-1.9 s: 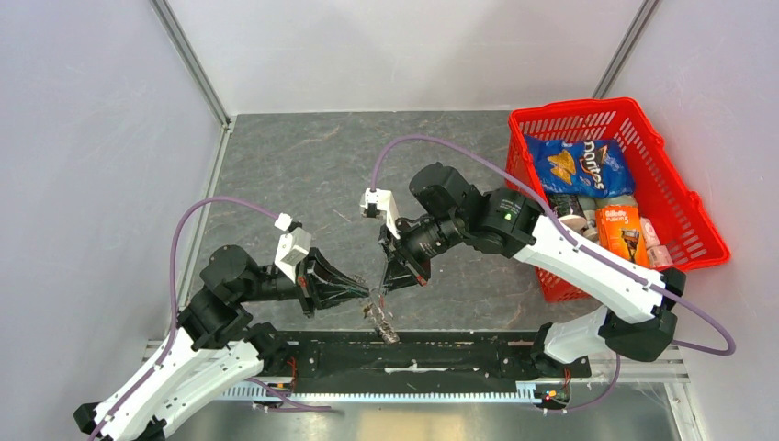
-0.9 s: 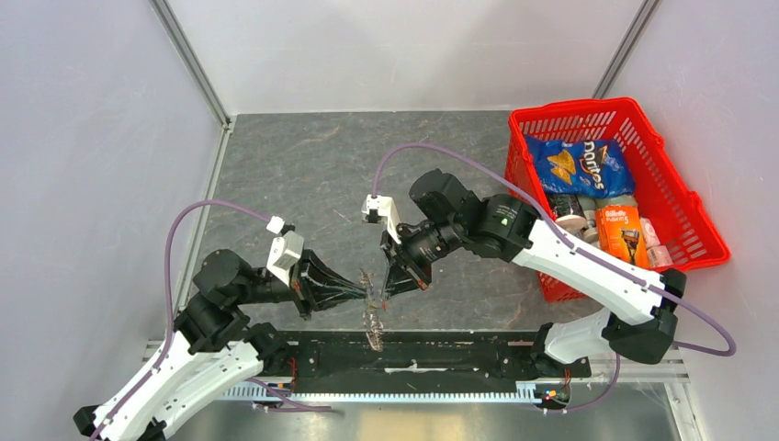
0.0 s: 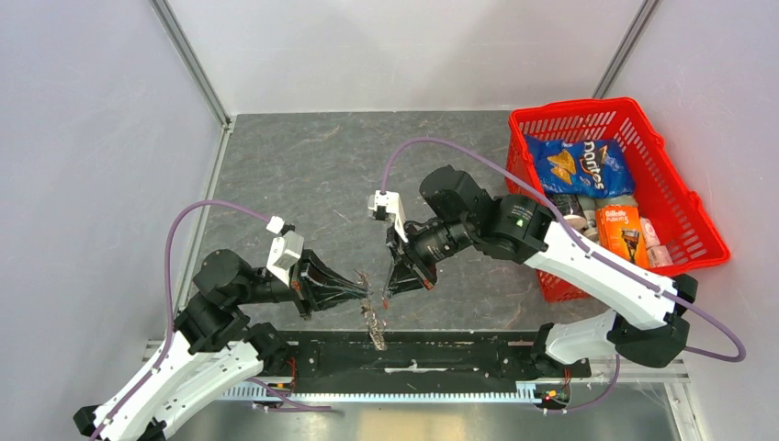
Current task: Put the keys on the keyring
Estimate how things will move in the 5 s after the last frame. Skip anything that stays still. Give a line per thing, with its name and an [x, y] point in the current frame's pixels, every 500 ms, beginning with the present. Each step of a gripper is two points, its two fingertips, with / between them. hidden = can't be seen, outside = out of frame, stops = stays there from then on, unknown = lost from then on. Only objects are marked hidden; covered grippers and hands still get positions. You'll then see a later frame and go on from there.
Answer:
large metal keyring with tagged keys: [372, 313] [372, 312] [373, 310] [374, 308] [372, 307] [371, 304] [372, 291] [373, 276] [375, 247] [369, 222] [369, 208]
key with red tag: [386, 301] [386, 299] [393, 292] [404, 285] [415, 280] [424, 276] [425, 271] stops
robot's left gripper: [367, 291]/[367, 291] [367, 290]/[367, 290] [367, 288]/[367, 288] [367, 287]/[367, 287] [365, 284]/[365, 284] [363, 280]/[363, 280] [364, 266]/[364, 266] [365, 246]/[365, 246] [364, 220]/[364, 220] [354, 196]/[354, 196] [358, 180]/[358, 180]
robot's right gripper: [384, 293]/[384, 293] [385, 292]/[385, 292] [392, 285]/[392, 285] [408, 279]/[408, 279] [419, 274]/[419, 274] [423, 270]/[425, 269] [419, 239]/[433, 233] [427, 251]/[439, 239] [416, 261]/[426, 248] [400, 257]/[409, 247] [376, 246]/[386, 234]

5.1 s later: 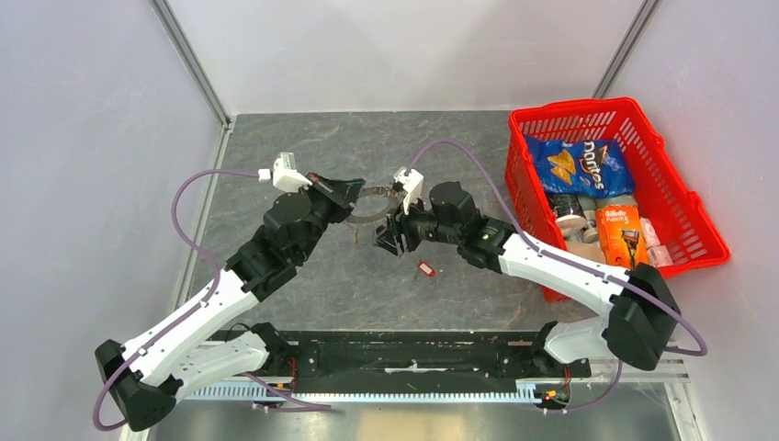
large metal keyring with tagged keys: [370, 205] [370, 204] [367, 209] [363, 215] [360, 245] [362, 236] [354, 224] stops
robot's left gripper: [361, 179]/[361, 179] [366, 179]/[366, 179] [365, 178]/[365, 178] [351, 191]/[351, 191] [351, 217]/[351, 217] [345, 212]/[345, 212] [334, 190]/[338, 179] [320, 189]/[329, 175] [320, 215]/[335, 210] [327, 221]/[342, 224] [330, 222]/[345, 225]
robot's right gripper: [374, 241]/[384, 229] [366, 244]/[376, 230] [364, 246]/[375, 233] [379, 238]/[391, 226] [400, 247]/[412, 234] [402, 255]/[415, 243] [392, 262]/[405, 251] [365, 260]/[378, 252] [350, 254]/[363, 255] [350, 244]/[361, 248] [358, 243]/[368, 248]

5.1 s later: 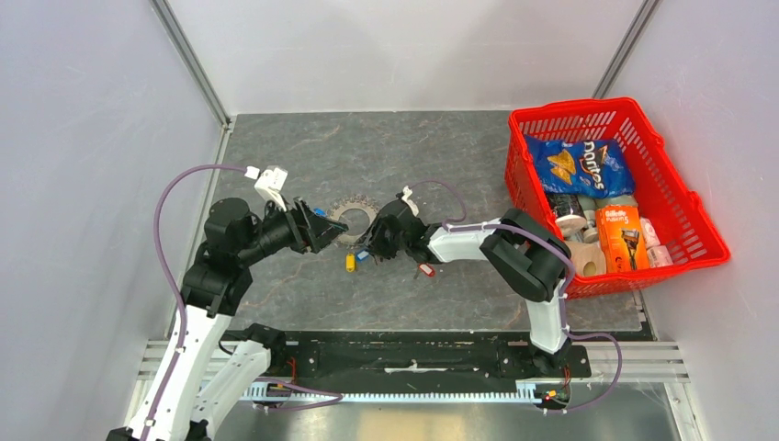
large metal keyring with tagged keys: [353, 222] [354, 219] [354, 219] [357, 222] [366, 232] [393, 254] [404, 268] [387, 290] stops
robot's left gripper: [331, 222]/[346, 225] [332, 222]/[346, 225] [332, 222]/[347, 225] [332, 222]/[347, 225] [335, 225]/[348, 228] [336, 221]/[346, 228] [339, 221]/[343, 234] [341, 218]/[341, 233] [344, 223]/[345, 235] stops
robot's right gripper: [359, 242]/[368, 247] [362, 240]/[366, 243] [365, 239]/[366, 240] [365, 238]/[365, 238] [379, 229]/[379, 229] [390, 229]/[390, 229] [402, 229]/[402, 229] [400, 223]/[400, 223] [398, 235]/[400, 232] [411, 270]/[422, 263] [408, 279]/[420, 272]

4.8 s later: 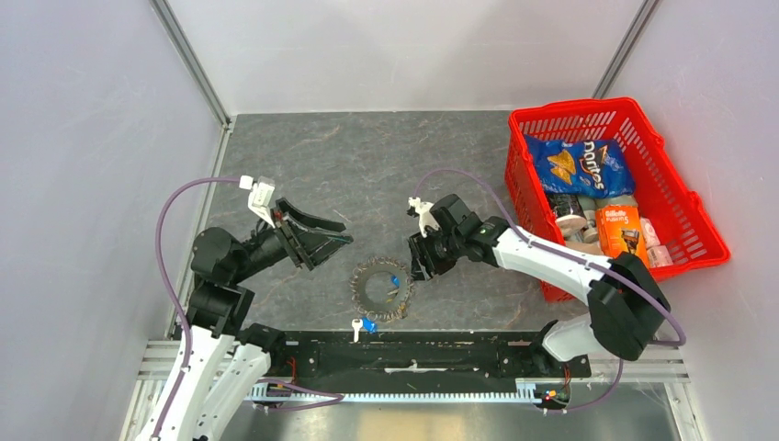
large metal keyring with tagged keys: [382, 289] [382, 289] [382, 289] [382, 289] [382, 289] [382, 289] [365, 270] [358, 264] [355, 261] [350, 258] [353, 249]
robot's right gripper: [411, 279]/[423, 272] [406, 282]/[418, 275] [394, 265]/[406, 258] [390, 280]/[401, 272] [390, 309]/[400, 300] [385, 322]/[395, 314] [376, 297]/[389, 289] [360, 278]/[373, 270] [373, 255]/[387, 250] [370, 263]/[383, 260] [372, 251]/[372, 251]

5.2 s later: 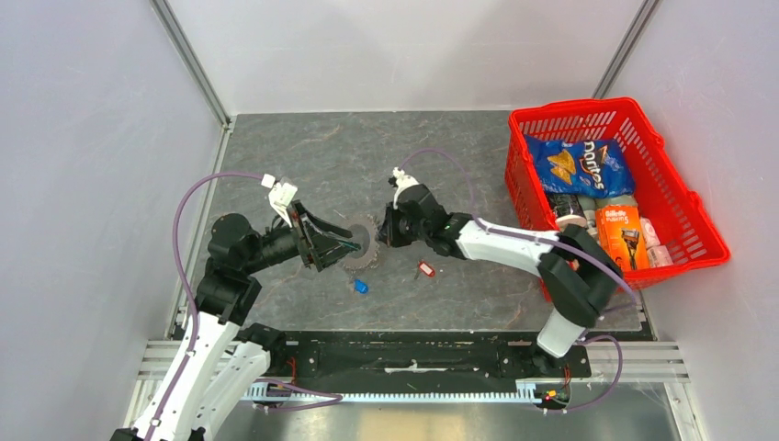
large metal keyring with tagged keys: [358, 242] [360, 268] [363, 293] [364, 303] stops
robot's right gripper: [379, 237]/[379, 237] [396, 241]/[396, 241] [390, 289]/[396, 287] [389, 269]/[400, 263] [379, 274]/[389, 267] [384, 286]/[394, 279] [394, 307]/[402, 297] [394, 315]/[401, 306] [387, 311]/[392, 304] stops

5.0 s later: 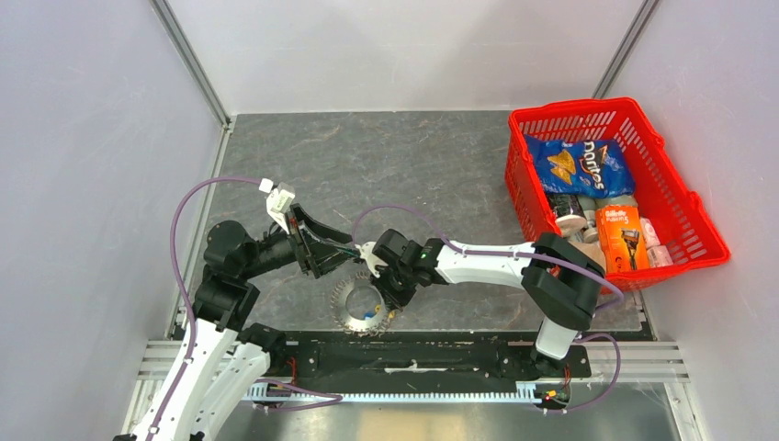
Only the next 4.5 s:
large metal keyring with tagged keys: [363, 303] [363, 301] [373, 299] [391, 299] [392, 291] [376, 300] [363, 304] stops
robot's left gripper: [352, 237]/[359, 249] [352, 237]/[359, 249] [352, 237]/[358, 250] [352, 238]/[358, 253] [353, 240]/[355, 258] [353, 242]/[352, 260] [354, 243]/[353, 261] [354, 241]/[357, 255] [343, 235]/[354, 244] [326, 234]/[341, 238]
robot's right gripper: [389, 308]/[389, 308] [384, 301]/[384, 301] [382, 280]/[382, 280] [382, 274]/[382, 274] [382, 262]/[382, 262] [381, 252]/[381, 252] [385, 262]/[389, 257] [371, 297]/[380, 288] [357, 329]/[365, 319] [351, 347]/[363, 338]

